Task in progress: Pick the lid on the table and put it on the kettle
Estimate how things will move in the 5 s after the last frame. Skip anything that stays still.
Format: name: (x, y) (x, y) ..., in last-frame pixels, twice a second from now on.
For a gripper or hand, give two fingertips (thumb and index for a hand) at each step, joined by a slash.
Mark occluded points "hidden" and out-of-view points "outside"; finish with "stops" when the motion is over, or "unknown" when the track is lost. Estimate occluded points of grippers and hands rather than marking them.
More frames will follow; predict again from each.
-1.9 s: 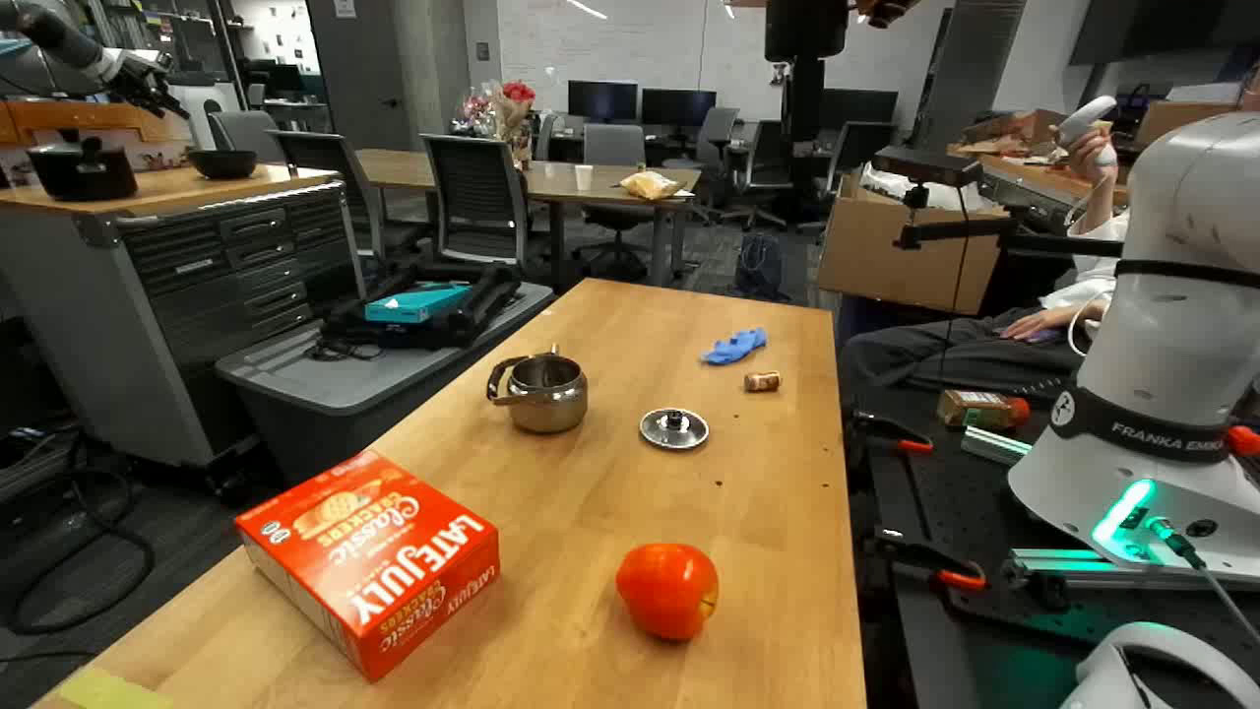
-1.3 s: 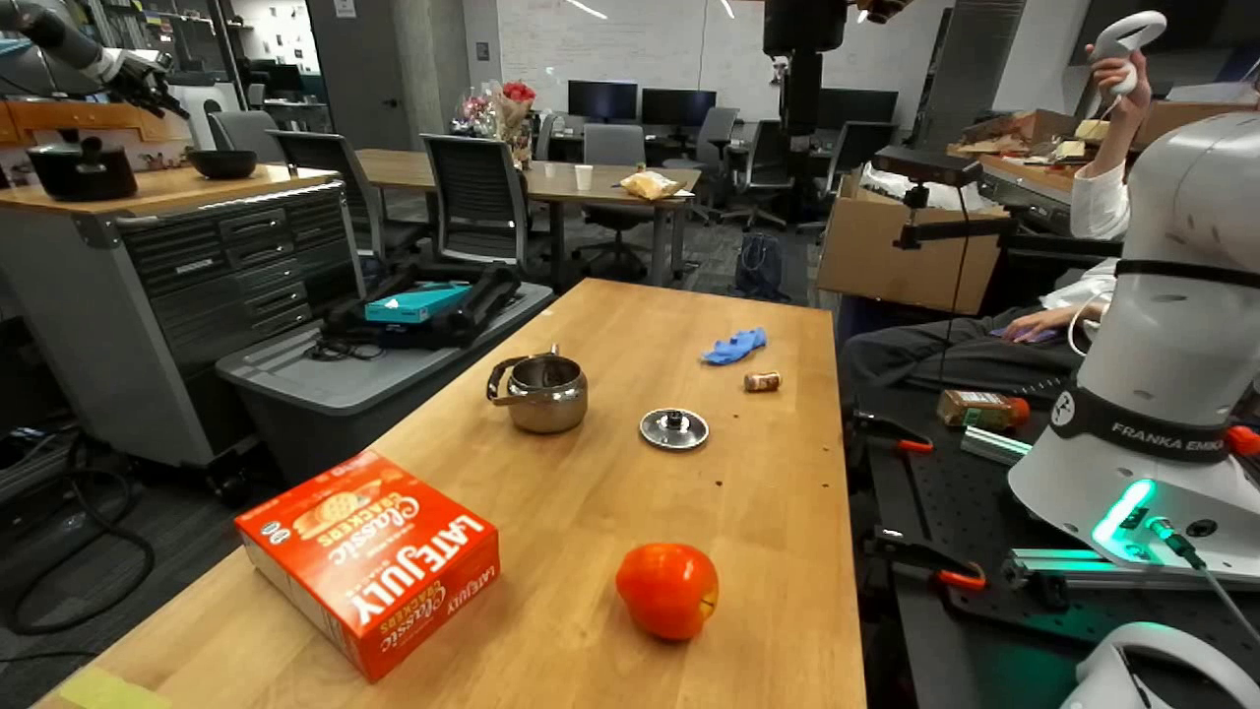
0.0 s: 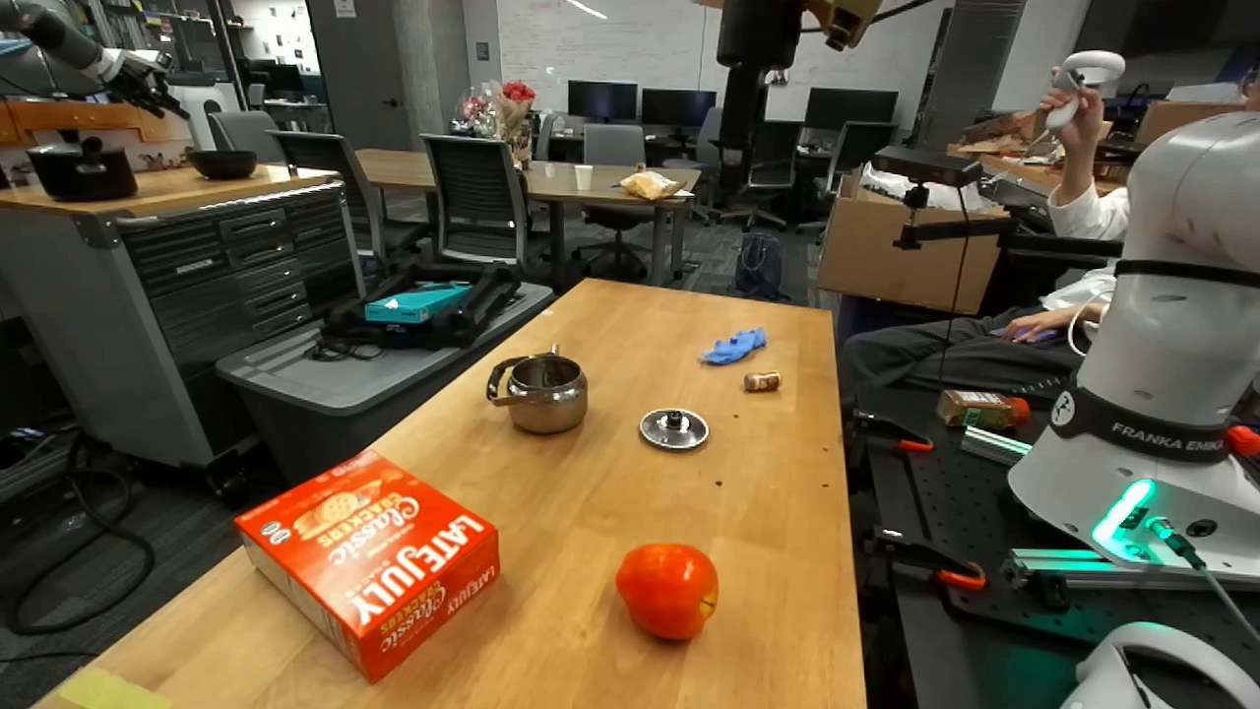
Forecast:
round metal lid with black knob: (673, 427) (673, 427) (673, 427) (673, 427) (673, 427) (673, 427) (673, 427) (674, 427) (675, 424) (669, 416) (658, 397)
human hand with VR controller on the left: (1071, 89)/(1047, 102) (1063, 123)/(1039, 134) (1065, 153)/(1041, 162) (1074, 185)/(1047, 193) (1074, 204)/(1046, 212) (1074, 221)/(1047, 229) (1076, 230)/(1050, 238) (1077, 232)/(1051, 240) (1077, 231)/(1051, 239) (1058, 211)/(1035, 221) (1032, 185)/(1010, 197)
gripper: (738, 182)/(729, 190) (699, 223)/(684, 237) (679, 264)/(666, 283) (680, 306)/(671, 330) (674, 341)/(667, 368) (672, 364)/(666, 394) (671, 382)/(669, 414) (668, 397)/(667, 421) (667, 407)/(667, 417) (666, 406)/(666, 416) (652, 381)/(650, 391)

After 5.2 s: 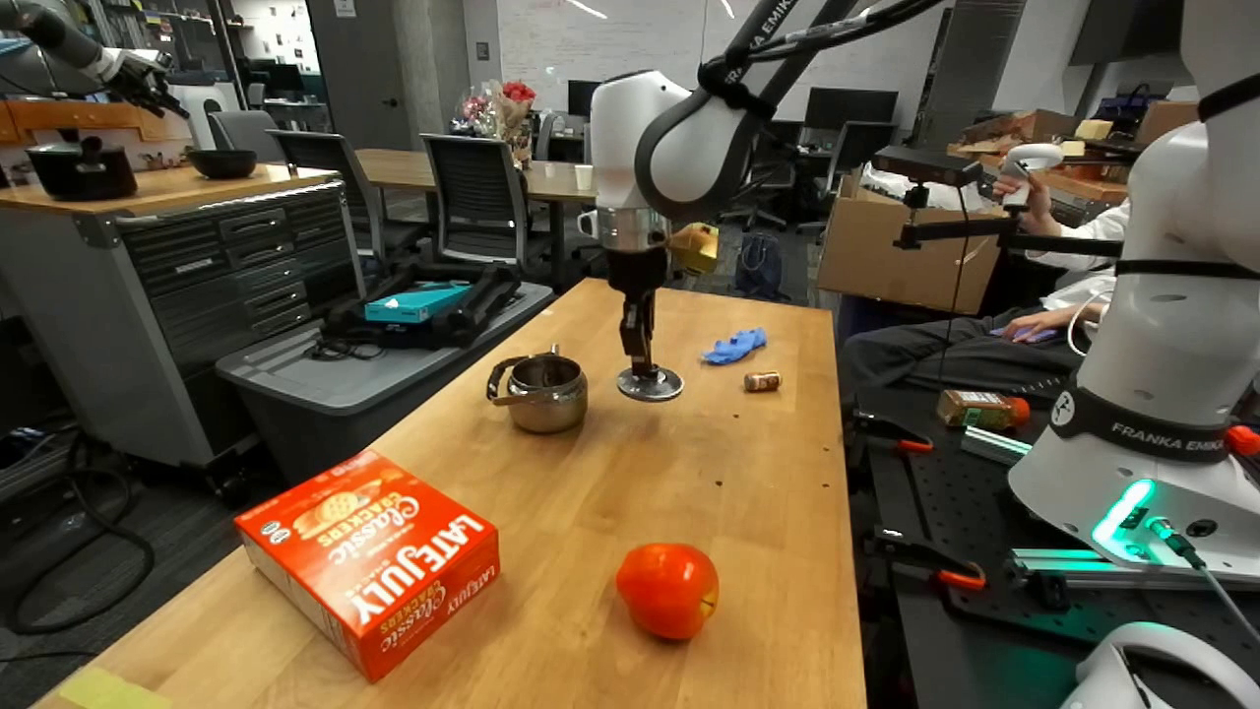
round metal lid with black knob: (650, 382) (617, 348) (581, 327) (554, 342) (535, 354) (542, 365) (544, 369) (546, 374) (563, 376) (580, 378) (582, 378)
small steel kettle: (541, 392) (541, 392) (541, 392) (541, 392) (541, 392) (541, 392) (542, 393) (544, 400) (560, 402) (576, 404) (578, 402)
human hand with VR controller on the left: (1020, 175)/(998, 187) (992, 175)/(973, 189) (965, 187)/(947, 199) (951, 214)/(933, 226) (949, 230)/(935, 242) (970, 234)/(952, 246) (992, 229)/(972, 242) (986, 223)/(971, 236) (985, 225)/(970, 238) (984, 228)/(969, 240) (997, 206)/(978, 218)
gripper: (644, 366)/(641, 374) (613, 328)/(608, 335) (578, 307)/(572, 314) (553, 323)/(544, 329) (535, 334)/(525, 341) (541, 347)/(531, 354) (542, 350)/(532, 357) (547, 357)/(538, 365) (568, 361)/(559, 369) (579, 361)/(570, 369) (582, 360)/(573, 369)

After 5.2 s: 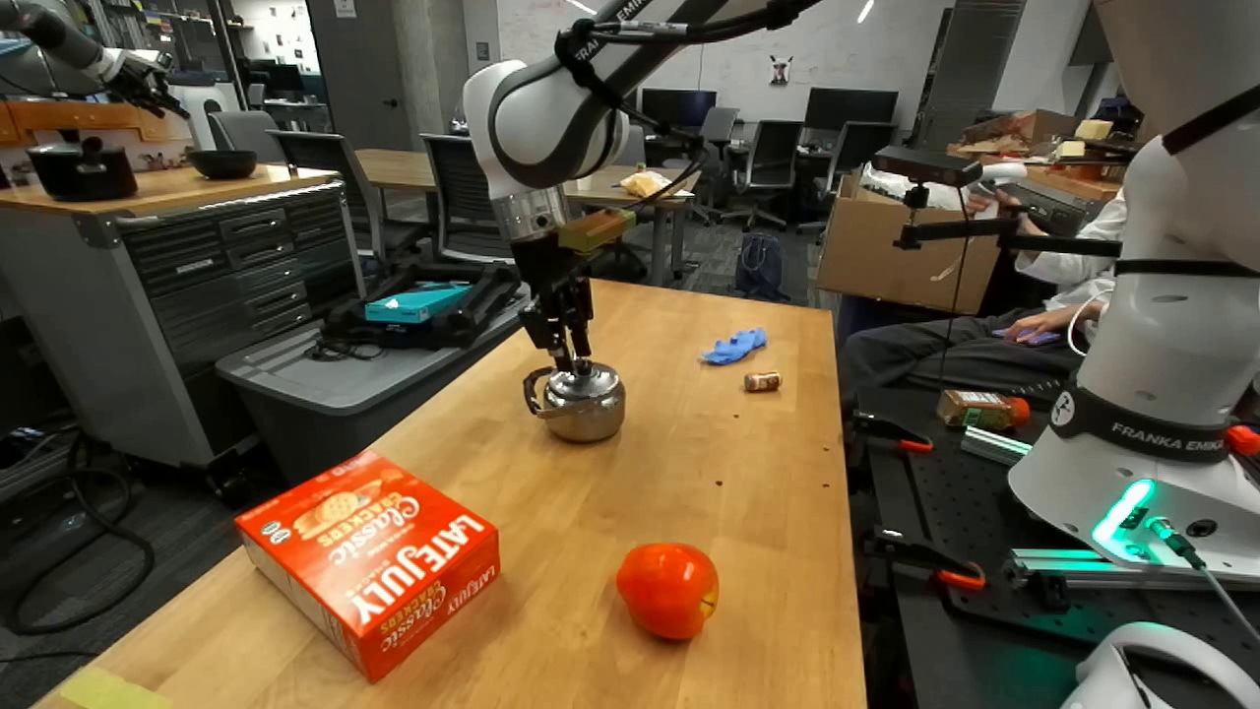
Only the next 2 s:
human hand with VR controller on the left: (1002, 197)/(982, 209) (1019, 145)/(999, 162) (1036, 93)/(1016, 116) (1051, 66)/(1039, 95) (1043, 81)/(1037, 104)
human hand with phone on the right: (1010, 327)/(1000, 335) (1010, 327)/(1000, 335) (1010, 327)/(1000, 335) (1010, 325)/(1001, 333) (1004, 295)/(1012, 313)
gripper: (584, 355)/(569, 370) (580, 307)/(549, 329) (580, 250)/(547, 267) (604, 222)/(582, 237) (638, 210)/(624, 224)

